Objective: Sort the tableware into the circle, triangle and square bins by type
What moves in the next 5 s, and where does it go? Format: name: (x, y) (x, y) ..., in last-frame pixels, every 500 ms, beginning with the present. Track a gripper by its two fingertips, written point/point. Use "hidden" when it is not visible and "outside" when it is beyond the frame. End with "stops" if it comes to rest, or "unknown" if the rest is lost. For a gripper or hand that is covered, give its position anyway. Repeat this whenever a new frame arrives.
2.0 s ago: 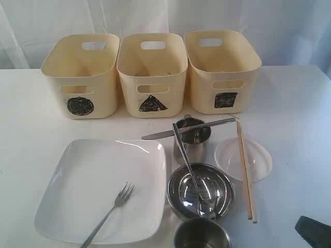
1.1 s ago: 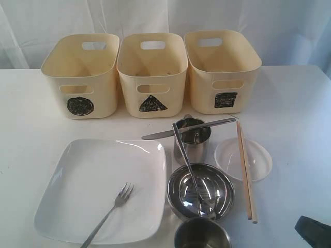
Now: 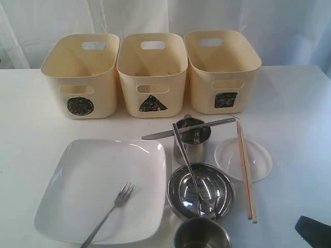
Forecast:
robot's left gripper: outside (42, 118)/(60, 109) (68, 132)/(85, 122) (87, 142)/(104, 136) (95, 149)/(113, 144) (95, 141)/(114, 136) (94, 141)/(113, 135) (87, 147)/(106, 145) (84, 151)/(103, 149) stops

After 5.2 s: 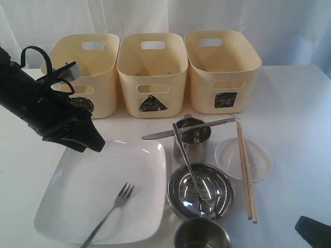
robot's left gripper: (84, 151)/(103, 149) (80, 168)/(100, 166) (85, 184)/(105, 179) (109, 167)/(124, 159) (142, 186)/(159, 183) (162, 199)/(182, 201) (162, 198)/(183, 201) (166, 214)/(190, 225) (163, 221)/(186, 233) (164, 223)/(187, 235) (171, 233)/outside

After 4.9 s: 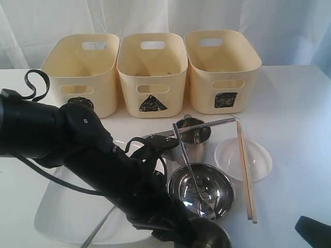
steel mug with wire handle: (202, 239) (196, 217) (190, 195) (184, 174) (89, 58) (83, 42) (87, 33) (78, 51) (76, 63) (84, 67) (92, 70)
robot's left gripper: (171, 232)/(195, 247) (174, 240)/outside (178, 247)/outside (168, 155)/(171, 158) (73, 49)/(77, 50) (72, 38)/(75, 39) (74, 30)/(77, 30) (59, 54)/(63, 54) (62, 64)/(66, 64) (63, 67)/(66, 67) (58, 68)/(71, 69)

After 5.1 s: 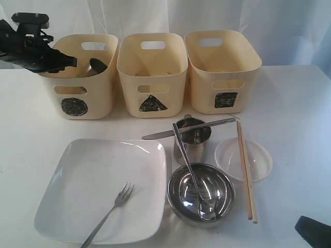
robot's left gripper: (58, 68)/(71, 69) (61, 44)/(75, 45) (104, 73)/(117, 75) (128, 95)/(142, 96) (141, 109)/(153, 108) (144, 128)/(155, 126) (144, 123)/(156, 120) (121, 148)/(134, 147) (98, 201)/(116, 208) (91, 196)/(111, 205) (99, 199)/(120, 209)

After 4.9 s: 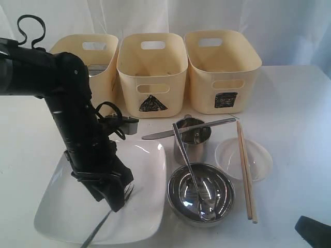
robot's left gripper: (100, 200)/(120, 210) (98, 201)/(119, 211) (94, 211)/(115, 222) (93, 214)/(115, 224) (99, 216)/(121, 226) (99, 214)/(121, 225) (96, 219)/(118, 229) (95, 221)/(117, 232) (93, 225)/(114, 234) (94, 229)/(109, 236) (99, 231)/(104, 234)

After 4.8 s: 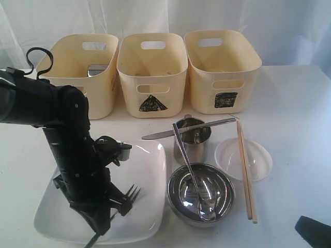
steel fork: (112, 217) (115, 209) (118, 200) stops
robot's left gripper: (98, 231)/(104, 234) (106, 219)/(107, 220) (105, 195)/(107, 196) (108, 190)/(110, 191) (111, 186)/(113, 187) (118, 180)/(119, 181) (118, 180)/(119, 181) (120, 178)/(122, 179) (115, 192)/(133, 202) (119, 194)/(138, 205) (127, 197)/(131, 200)

